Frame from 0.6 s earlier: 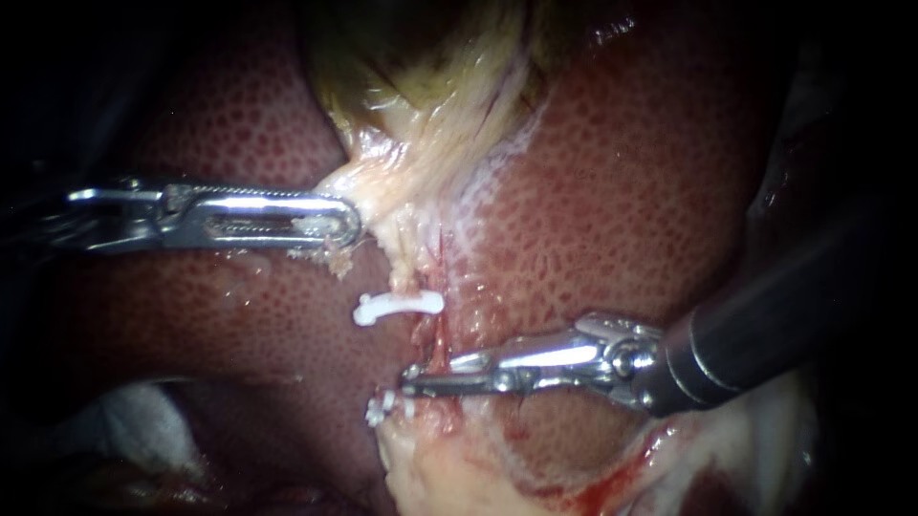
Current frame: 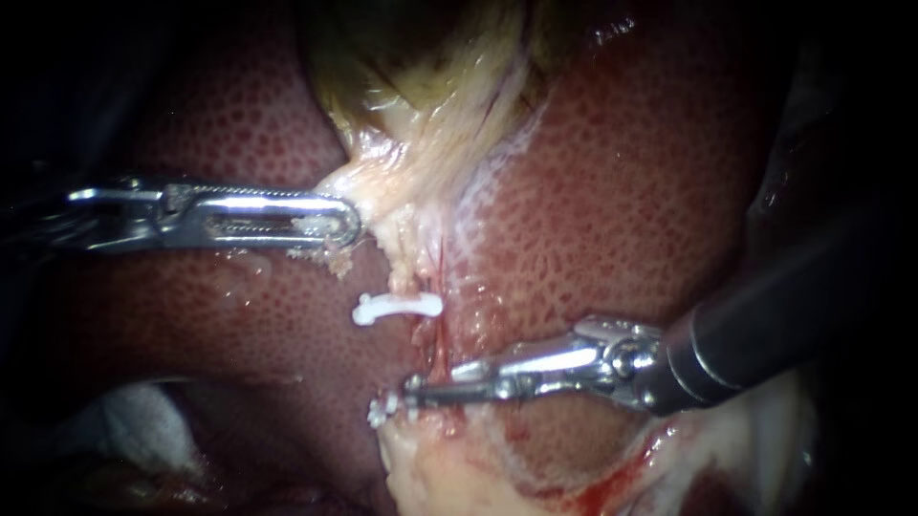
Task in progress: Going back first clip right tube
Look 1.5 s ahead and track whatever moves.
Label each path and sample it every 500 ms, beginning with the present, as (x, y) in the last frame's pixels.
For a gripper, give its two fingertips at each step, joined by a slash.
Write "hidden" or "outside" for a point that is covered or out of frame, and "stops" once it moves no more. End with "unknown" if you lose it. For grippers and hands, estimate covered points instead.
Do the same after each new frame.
white surgical clip: (445, 390) (455, 367) stops
right gripper: (409, 383)/(404, 400) (427, 321)/(420, 377) (525, 285)/(526, 355) (555, 262)/(561, 344)

